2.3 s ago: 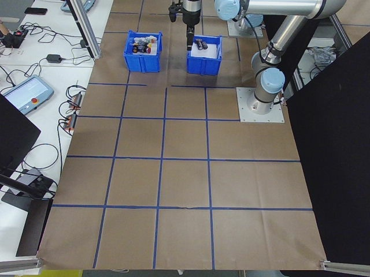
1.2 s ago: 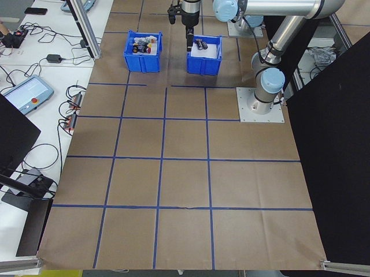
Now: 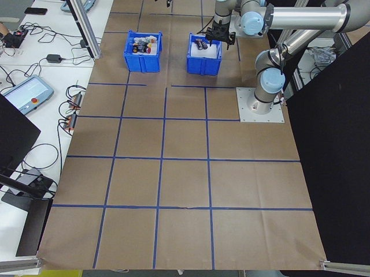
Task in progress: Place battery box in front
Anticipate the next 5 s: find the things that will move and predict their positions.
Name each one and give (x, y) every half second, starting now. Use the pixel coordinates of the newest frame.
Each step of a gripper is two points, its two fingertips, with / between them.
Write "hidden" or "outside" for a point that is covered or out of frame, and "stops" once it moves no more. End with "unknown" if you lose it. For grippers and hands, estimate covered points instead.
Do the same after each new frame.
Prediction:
blue bin with black batteries: (204, 55) (204, 55) (204, 55) (204, 55) (204, 55) (203, 55) (202, 54) (199, 54) (188, 54) (171, 51) (152, 48)
blue bin with colorful buttons: (143, 52) (143, 52) (143, 52) (143, 52) (143, 52) (141, 47) (139, 39) (137, 29) (145, 7) (153, 3) (162, 4)
robot's left gripper: (226, 50)/(211, 46) (235, 46)/(220, 46) (232, 47)/(218, 48) (225, 47)/(212, 47) (226, 48)/(213, 47) (224, 50)/(213, 50) (218, 53)/(218, 53) (214, 50)/(214, 50) (204, 49)/(204, 49) (188, 44)/(188, 44) (167, 41)/(167, 41)
robot's right gripper: (168, 7)/(157, 2) (167, 26)/(153, 23) (168, 40)/(154, 37) (167, 46)/(153, 44) (163, 50)/(152, 49) (157, 49)/(157, 49) (155, 44)/(155, 44) (152, 22)/(152, 22) outside outside outside

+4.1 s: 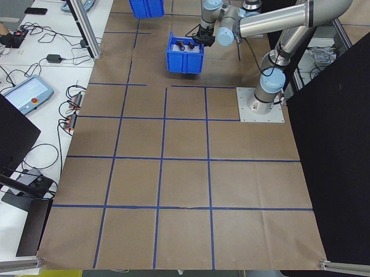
blue bin with black batteries: (185, 54) (167, 50) (148, 47) (143, 49) (141, 53) stops
blue bin with colorful buttons: (147, 2) (156, 3) (164, 4) (172, 7) (180, 10) (187, 15) (189, 24) (190, 32) (189, 40) (190, 43) (190, 45)
robot's left gripper: (201, 49)/(201, 49) (183, 43)/(183, 43) (163, 41)/(163, 41) (159, 43)/(149, 41) (155, 42)/(145, 41) (158, 37)/(143, 33) (162, 37)/(151, 28) (170, 37)/(166, 27) (176, 35)/(178, 24) (178, 35)/(180, 24) (179, 37)/(181, 26)
robot's right gripper: outside outside outside outside (192, 3)/(192, 3) (198, 11)/(198, 11) (203, 19)/(203, 19) (205, 27)/(205, 27) (203, 34)/(203, 34) (203, 39)/(203, 39) (210, 40)/(198, 38)

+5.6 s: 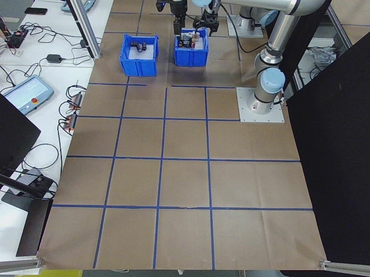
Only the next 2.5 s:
robot's right gripper: (209, 36)/(196, 34) (204, 21)/(191, 17) (190, 4)/outside outside outside outside

